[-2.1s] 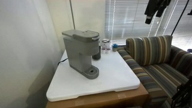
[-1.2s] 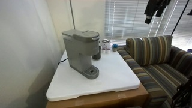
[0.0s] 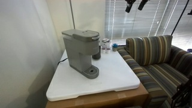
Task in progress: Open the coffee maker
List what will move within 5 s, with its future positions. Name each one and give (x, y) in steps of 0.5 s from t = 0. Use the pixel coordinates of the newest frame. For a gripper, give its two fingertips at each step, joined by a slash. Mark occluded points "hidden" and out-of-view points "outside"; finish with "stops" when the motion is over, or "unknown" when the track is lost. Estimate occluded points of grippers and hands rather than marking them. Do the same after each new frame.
gripper: (138, 10)/(127, 12) (125, 17)/(115, 20) (112, 28)/(103, 31) (119, 28)/(108, 32) (119, 33)/(109, 38) (110, 39)/(101, 44) (106, 41)/(98, 46) (101, 44)/(98, 45) (99, 45)/(99, 45) (98, 44)/(98, 44) (99, 41)/(99, 41)

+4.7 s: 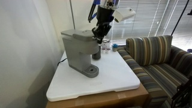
gray coffee maker: (81, 52) (81, 51) (80, 51) (80, 50) (80, 49) (80, 49) (80, 49) (80, 48) (80, 47) (79, 46) (79, 45)
gripper: (99, 43)/(99, 43) (98, 40)/(98, 40) (98, 39)/(98, 39) (98, 36)/(98, 37) (96, 29)/(96, 29) (96, 28)/(96, 28) (96, 26)/(96, 26) (94, 22)/(94, 22) (91, 18)/(91, 18) (87, 15)/(87, 15) (84, 13)/(84, 13)

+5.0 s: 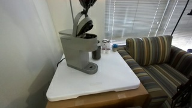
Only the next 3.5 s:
gripper: (84, 13)/(84, 13) (82, 12)/(82, 12) (80, 11)/(80, 11) (79, 11)/(79, 11) (79, 11)/(78, 11) (84, 14)/(84, 14) (94, 21)/(94, 21) (102, 19)/(99, 20)

